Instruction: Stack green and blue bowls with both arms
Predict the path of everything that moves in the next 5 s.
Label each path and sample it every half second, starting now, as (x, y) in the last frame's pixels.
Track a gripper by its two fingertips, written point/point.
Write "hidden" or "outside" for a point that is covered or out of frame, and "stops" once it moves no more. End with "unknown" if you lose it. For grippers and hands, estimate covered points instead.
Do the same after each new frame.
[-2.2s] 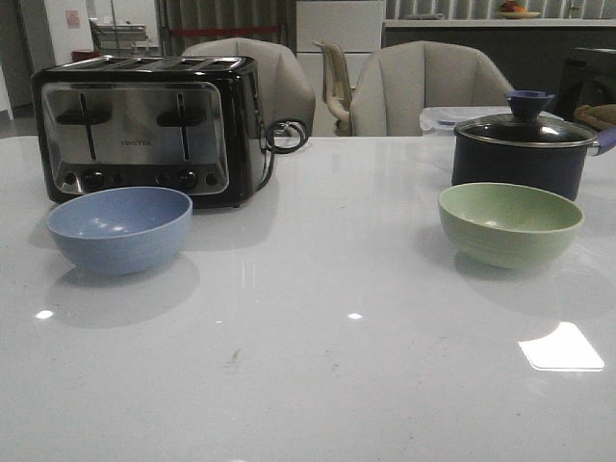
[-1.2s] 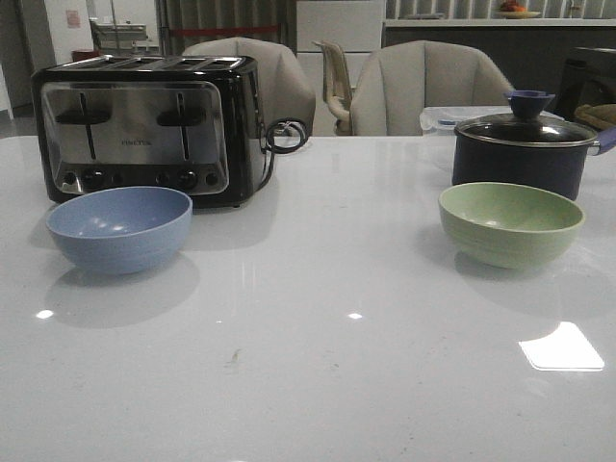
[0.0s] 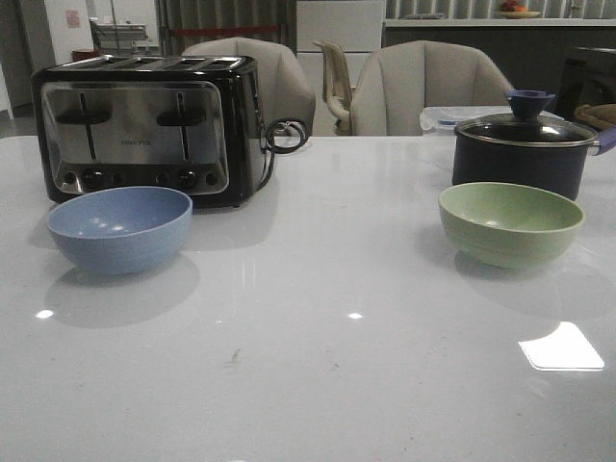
green bowl: (511, 224) (511, 224) (511, 224) (511, 224) (511, 224) (462, 202) (349, 205) (287, 272) (288, 293) stops
robot's right gripper: outside outside outside (557, 212)/outside (561, 231)/(585, 233) (537, 189)/(557, 189) (369, 203)/(387, 201) (338, 276)/(356, 273) (334, 204)/(376, 199) (488, 93)/(541, 84) outside

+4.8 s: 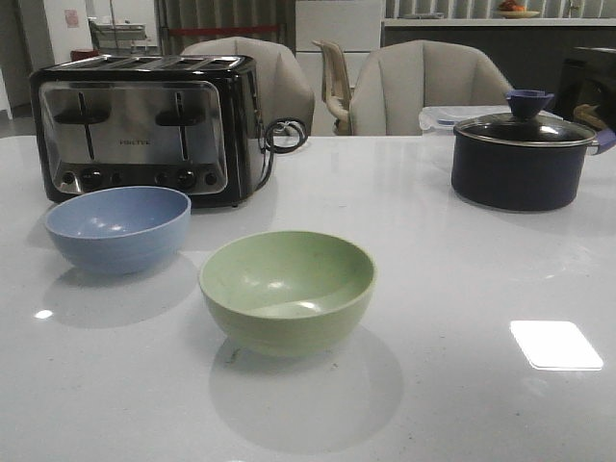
blue bowl: (119, 229) (119, 229) (119, 229) (119, 229) (126, 215) (165, 135) (290, 223) (287, 268) stops
robot's left gripper: outside outside (16, 196)/(67, 192) (65, 236)/(103, 235) (61, 235)/(73, 235) (119, 130)/(131, 131) (239, 202)/(251, 206) (237, 242)/(262, 250) (183, 79)/(232, 84) outside outside
robot's right gripper: (614, 135)/outside outside stops

